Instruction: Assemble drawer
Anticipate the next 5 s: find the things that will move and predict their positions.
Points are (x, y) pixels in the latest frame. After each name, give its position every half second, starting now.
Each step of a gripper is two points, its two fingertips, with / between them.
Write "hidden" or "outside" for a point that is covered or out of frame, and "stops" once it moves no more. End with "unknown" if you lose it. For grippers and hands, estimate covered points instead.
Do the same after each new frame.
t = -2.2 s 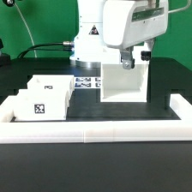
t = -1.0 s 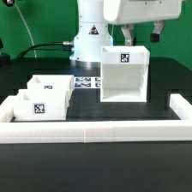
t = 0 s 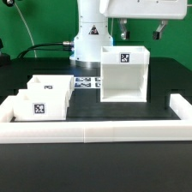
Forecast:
white drawer cabinet frame: (125, 74) (125, 74) (125, 74) (125, 74) (126, 74) (126, 75) (127, 79) (133, 88) (137, 92) (134, 91) (134, 90)
gripper: (129, 39)/(154, 39) (131, 41)/(157, 41) (131, 48)/(158, 47) (136, 57)/(158, 56) (145, 56)/(148, 56) (146, 56)/(147, 56) (146, 60)/(148, 59) (154, 67)/(155, 67) (159, 70)/(161, 69) (161, 69)/(163, 68) (159, 69)/(162, 69)

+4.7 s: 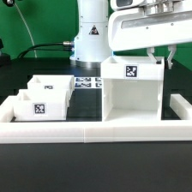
white drawer cabinet frame: (133, 91) (134, 89) (139, 88) (146, 87) (153, 86) (158, 90) (163, 94) (164, 95) stops
gripper: (162, 69)/(164, 69) (161, 68)/(163, 68) (166, 67)/(168, 67) (167, 67)/(169, 67) (171, 67)/(172, 67) (177, 73)/(178, 73) (183, 78)/(184, 78) (185, 80)/(186, 80) (180, 77)/outside (176, 72)/outside (167, 52)/(184, 48)

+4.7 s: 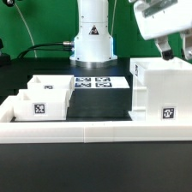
gripper: (170, 58)/(188, 56) (164, 53)/(185, 49) (135, 48)/(168, 42) (124, 52)/(158, 46) (80, 59)/(112, 55) (75, 61)/(108, 57) (58, 79)/(89, 78) (54, 89)/(85, 87) (49, 94)/(79, 92) (50, 104)/(79, 103) (50, 105)/(77, 104)

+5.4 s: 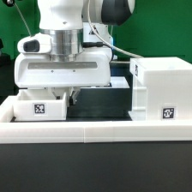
white drawer with knob: (41, 105) (40, 104) (47, 100) (53, 97) (64, 97) (76, 100) (88, 104) (99, 106) (104, 108) (105, 109) (109, 109)
gripper: (57, 105)/(70, 105) (63, 105)/(65, 105) (68, 100)/(70, 100) (69, 92)/(71, 92) (72, 93)/(73, 93) (71, 94)/(72, 94) (81, 97)/(81, 97) (83, 98)/(82, 97) (95, 101)/(95, 100) (95, 103)/(95, 102) (98, 104)/(98, 103)

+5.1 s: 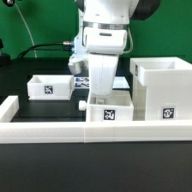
white drawer with knob: (109, 109) (109, 110) (109, 109) (116, 110) (117, 110) (119, 110) (119, 110) (120, 111) (122, 111) (124, 111) (125, 112)
gripper: (99, 104)/(99, 103) (99, 105)/(99, 104) (98, 105)/(98, 104) (104, 105)/(103, 105) (104, 106)/(104, 105) (106, 105)/(106, 104) (106, 105)/(106, 105) (108, 106)/(108, 105) (111, 106)/(111, 106) (112, 106)/(112, 106) (112, 108)/(111, 107)

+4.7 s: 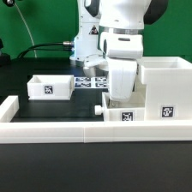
white drawer with knob: (125, 111) (125, 112) (124, 112) (124, 112) (124, 112) (125, 112) (130, 111) (132, 111) (132, 112) (138, 112) (149, 112)
gripper: (113, 107)/(113, 106) (112, 109)/(111, 106) (114, 102)/(111, 92) (92, 88)/(90, 80) (64, 99)/(64, 89) (78, 107)/(79, 95) (96, 112)/(97, 98) (97, 111)/(102, 98) (96, 112)/(100, 98) (95, 111)/(94, 97) (105, 110)/(100, 96)

